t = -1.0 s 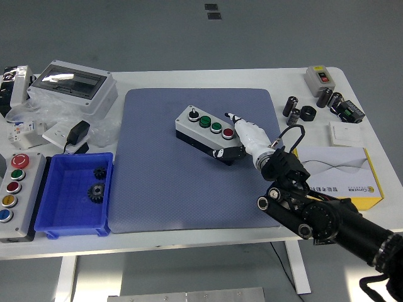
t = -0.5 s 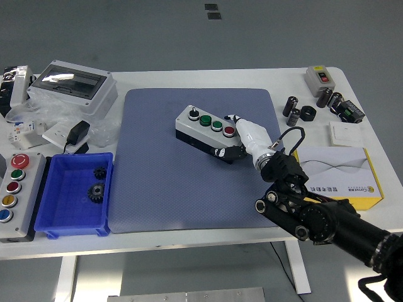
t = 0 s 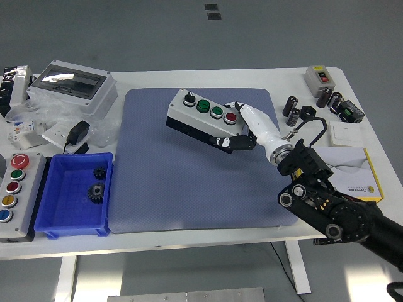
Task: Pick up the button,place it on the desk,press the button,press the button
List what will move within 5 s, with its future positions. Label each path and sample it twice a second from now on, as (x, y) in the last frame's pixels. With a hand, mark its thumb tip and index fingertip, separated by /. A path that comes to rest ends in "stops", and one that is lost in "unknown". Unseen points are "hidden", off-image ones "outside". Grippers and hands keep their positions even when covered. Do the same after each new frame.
grey four-button control box: (206, 120) (189, 161) (197, 172) (200, 173) (201, 176) (204, 169) stops
white five-fingered robot hand: (211, 140)/(224, 106) (203, 180)/(198, 138) (210, 189)/(206, 151) (213, 189)/(209, 151) (215, 187)/(207, 147) (221, 181)/(212, 144) (225, 175)/(215, 137) (237, 145)/(227, 100) (229, 164)/(215, 150) (233, 161)/(220, 154) (233, 161)/(221, 152)

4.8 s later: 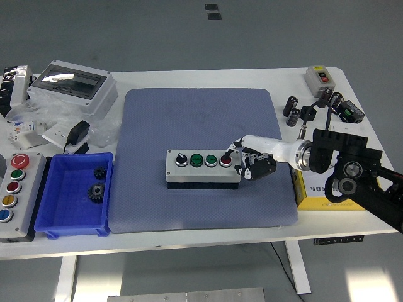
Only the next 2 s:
white five-fingered robot hand: (236, 167)/(225, 158) (228, 152)/(216, 142) (246, 118)/(236, 104) (296, 81)/(298, 57) (322, 84)/(334, 52)

